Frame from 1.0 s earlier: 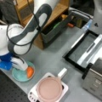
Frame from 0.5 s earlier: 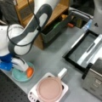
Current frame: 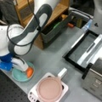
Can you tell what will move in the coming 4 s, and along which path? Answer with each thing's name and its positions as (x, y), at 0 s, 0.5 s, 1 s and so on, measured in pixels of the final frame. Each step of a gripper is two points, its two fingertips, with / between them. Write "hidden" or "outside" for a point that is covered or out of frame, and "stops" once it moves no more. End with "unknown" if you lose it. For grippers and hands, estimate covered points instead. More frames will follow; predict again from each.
gripper: (14, 67)/(23, 71) (11, 64)/(20, 69) (10, 61)/(19, 67) (12, 58)/(21, 64) (21, 57)/(31, 64) (34, 52)/(44, 60) (43, 49)/(54, 56) (52, 43)/(64, 49) (61, 40)/(73, 46)

